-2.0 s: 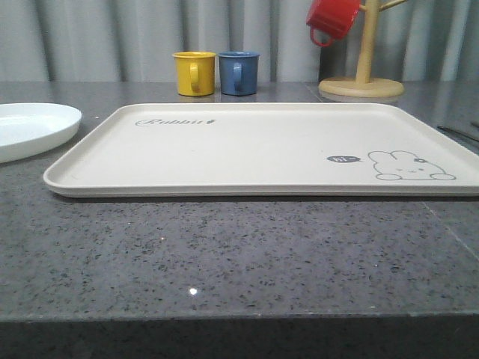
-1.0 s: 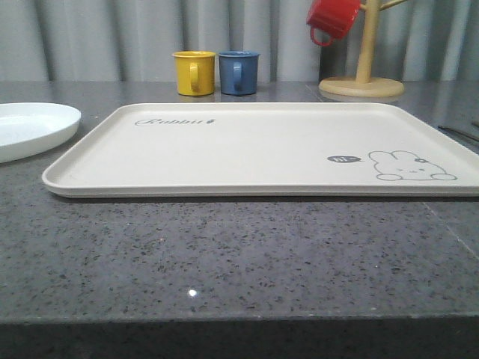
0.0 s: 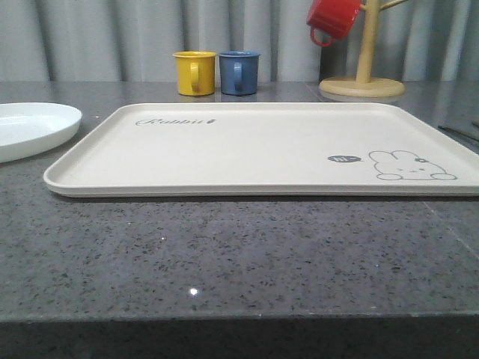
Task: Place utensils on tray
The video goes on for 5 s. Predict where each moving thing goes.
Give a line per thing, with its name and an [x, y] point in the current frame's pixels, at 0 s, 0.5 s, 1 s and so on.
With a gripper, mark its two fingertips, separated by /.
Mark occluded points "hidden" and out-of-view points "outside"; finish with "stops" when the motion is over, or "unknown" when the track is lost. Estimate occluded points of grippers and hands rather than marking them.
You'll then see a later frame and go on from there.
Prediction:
white round plate: [1, 132] [1, 132] [1, 132] [1, 132] [1, 132] [1, 132] [3, 128] [67, 92] [161, 92] [172, 129] [174, 143]
robot's left gripper: outside outside outside outside outside outside outside [3, 54]/[4, 53] [122, 82]/[122, 81] [124, 108]/[124, 107] [116, 121]/[135, 114]

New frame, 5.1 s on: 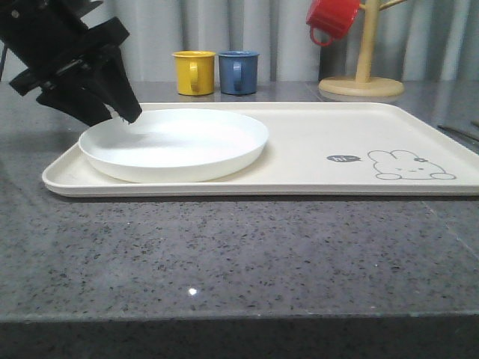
metal fork: [474, 140] [474, 140] [474, 140] [474, 140] [474, 140] [474, 140] [474, 135] [474, 122] [403, 87] [324, 125] [308, 146]
robot's left gripper: [116, 119]/[138, 109] [98, 15]/[125, 16] outside outside outside outside outside outside stops
robot's right gripper: outside outside outside outside outside outside outside outside [387, 70]/[393, 70] [318, 119]/[324, 120] [302, 131]/[321, 133]

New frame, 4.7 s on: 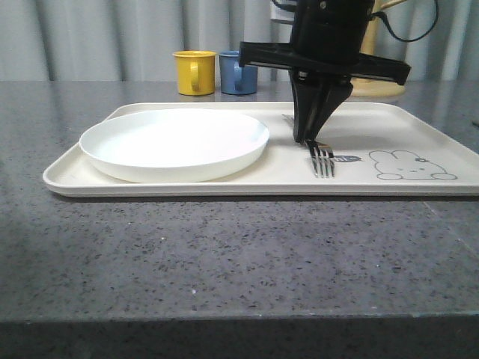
pair of metal chopsticks: [476, 125] [476, 125] [476, 125] [476, 125] [476, 125] [477, 124] [478, 123] [459, 115] [399, 125] [354, 143] [354, 149]
robot's right gripper: [310, 130]/[316, 131] [301, 114]/[332, 117] outside outside outside outside outside outside [377, 97]/[391, 100] [355, 134]/[383, 139] [455, 53]/outside

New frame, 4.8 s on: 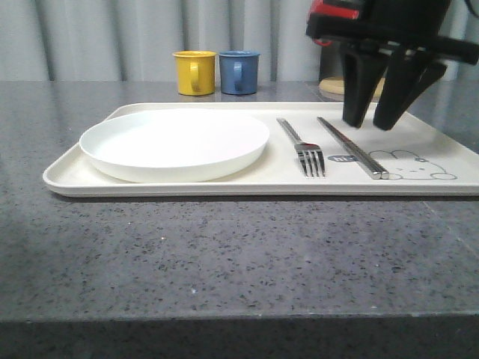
metal spoon: hidden hidden hidden hidden hidden [439, 108] [416, 145] stops
robot's right gripper: [363, 112]/[395, 115] outside outside outside outside [436, 96]/[443, 97] [406, 134]/[424, 136] [402, 44]/[433, 47] outside outside outside

